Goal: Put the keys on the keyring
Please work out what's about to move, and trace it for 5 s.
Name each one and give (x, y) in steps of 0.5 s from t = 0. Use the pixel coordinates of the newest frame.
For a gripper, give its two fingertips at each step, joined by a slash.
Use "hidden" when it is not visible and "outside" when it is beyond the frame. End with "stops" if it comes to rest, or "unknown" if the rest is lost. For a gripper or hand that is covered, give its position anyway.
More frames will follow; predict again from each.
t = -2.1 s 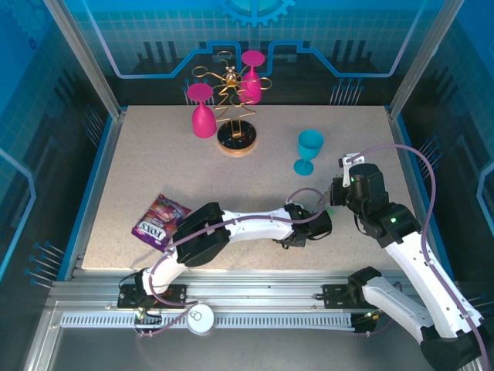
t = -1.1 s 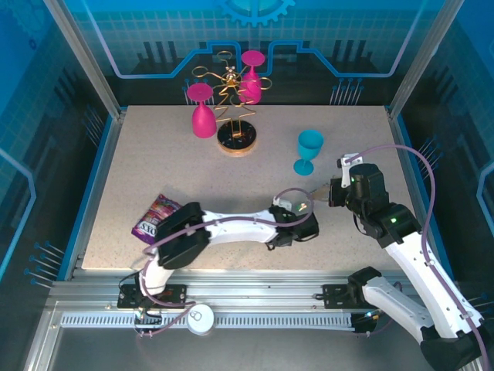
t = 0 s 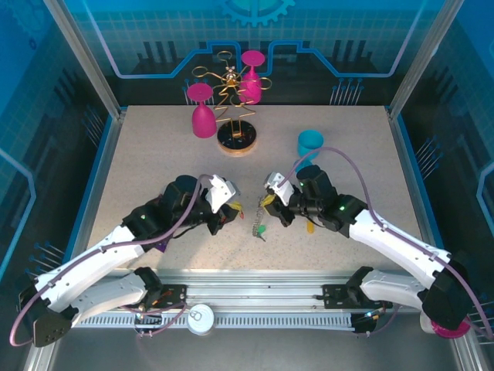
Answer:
metal keyring plate with green tag: (259, 220) (251, 230) (250, 233) stops
key with red tag: (241, 213) (247, 224) stops
robot's left gripper: (240, 208)/(240, 208) (246, 220)/(246, 220) (246, 221)/(246, 221) (245, 219)/(245, 220) (245, 219)/(245, 219) (243, 216)/(246, 218) (232, 207)/(239, 220) (243, 208)/(244, 222) (247, 216)/(246, 223) stops
robot's right gripper: (264, 204)/(264, 204) (256, 213)/(256, 212) (253, 218)/(253, 218) (252, 219)/(253, 218) (252, 219)/(252, 219) (253, 219)/(253, 218) (252, 218)/(253, 218) (252, 218)/(252, 218) (251, 220)/(251, 219) (251, 221)/(251, 220) (252, 223)/(254, 212)

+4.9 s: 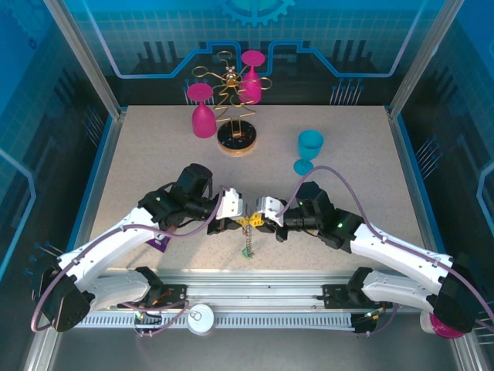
metal keyring plate with green tag: (248, 236) (248, 225) (244, 226) (243, 225) (242, 225) (242, 225) (241, 225) (239, 224) (236, 226) stops
key with red tag: (245, 230) (244, 217) (236, 220) (237, 220) (238, 220) (236, 221) (236, 221) (239, 221) (235, 221) stops
robot's left gripper: (247, 222)/(247, 222) (241, 207)/(241, 207) (232, 211)/(232, 211) (233, 212)/(233, 212) (233, 213)/(233, 213) (233, 214)/(233, 214) (232, 214)/(233, 214) (232, 214)/(232, 214) (229, 217)/(229, 217) stops
robot's right gripper: (251, 222)/(251, 220) (258, 215)/(265, 204) (246, 215)/(253, 215) (245, 212)/(252, 216) (240, 211)/(246, 217) (238, 214)/(240, 217) (241, 216)/(241, 216) (243, 214)/(243, 214) (251, 216)/(262, 207) (235, 232)/(243, 214) (236, 221)/(238, 217)

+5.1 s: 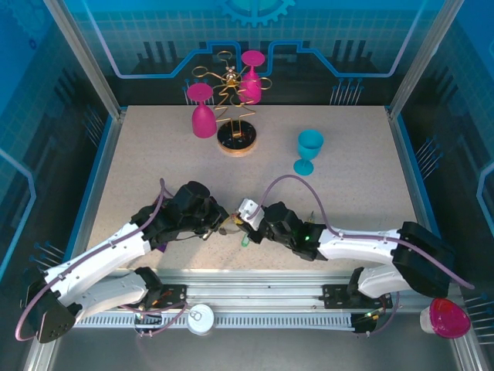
metal keyring plate with green tag: (235, 227) (236, 226) (234, 225) (230, 227) (227, 230) (231, 232) (242, 232) (245, 236) (247, 236) (245, 232) (244, 227)
key with red tag: (235, 220) (237, 219) (235, 222) (232, 224) (230, 225) (231, 226) (236, 230) (240, 234) (239, 234) (243, 235) (247, 236)
robot's left gripper: (227, 217)/(228, 217) (229, 216)/(229, 216) (228, 217)/(228, 217) (227, 217)/(228, 217) (227, 216)/(227, 216) (203, 197)/(219, 196) (233, 208)/(236, 220) (243, 212)/(244, 220) (245, 218)/(245, 219) (241, 226)/(241, 226) (242, 225)/(242, 225)
robot's right gripper: (237, 218)/(239, 215) (244, 216)/(245, 213) (241, 227)/(247, 209) (231, 222)/(235, 212) (230, 218)/(230, 218) (237, 218)/(237, 217) (246, 214)/(246, 213) (248, 216)/(248, 216) (248, 219)/(248, 219) (252, 225)/(253, 218) (248, 229)/(250, 216)

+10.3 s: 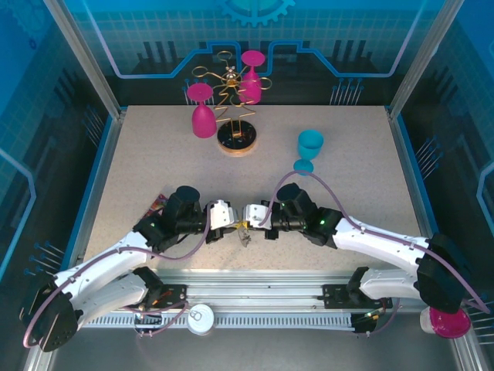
robot's right gripper: (245, 222)/(245, 221) (250, 221)/(251, 213) (251, 221)/(251, 220) (251, 223)/(253, 214) (249, 221)/(250, 214) (247, 220)/(248, 215) (249, 218)/(249, 217) (248, 219)/(248, 218) (256, 220)/(259, 208) (257, 222)/(260, 211) (251, 222)/(252, 214)

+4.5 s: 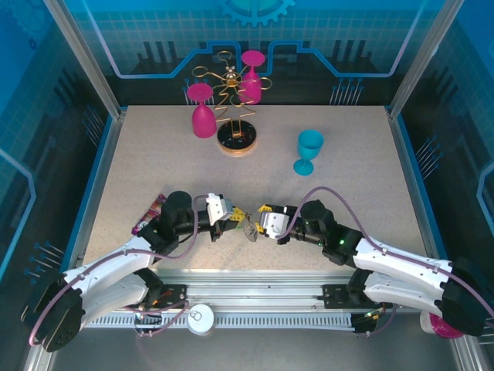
metal keyring plate with green tag: (249, 229) (247, 230) (243, 232) (242, 229) (241, 226) (242, 224) (245, 225) (248, 225) (244, 219) (237, 218) (225, 223)
key with red tag: (254, 233) (249, 236) (250, 231) (249, 229) (248, 228) (247, 228) (246, 232) (249, 227) (247, 221) (245, 216) hidden
robot's left gripper: (245, 216)/(245, 216) (245, 217)/(245, 217) (246, 216)/(246, 216) (248, 212)/(248, 212) (246, 207)/(246, 207) (246, 208)/(246, 208) (247, 208)/(247, 209) (244, 211)/(244, 211) (239, 200)/(244, 214) (179, 172)/(206, 178) (160, 172)/(188, 165)
robot's right gripper: (257, 222)/(260, 211) (251, 222)/(252, 215) (249, 219)/(249, 217) (246, 220)/(246, 219) (256, 216)/(258, 207) (256, 217)/(259, 207) (248, 218)/(250, 213) (253, 208)/(253, 207) (252, 202)/(253, 202) (213, 192)/(213, 192) (230, 214)/(230, 213)

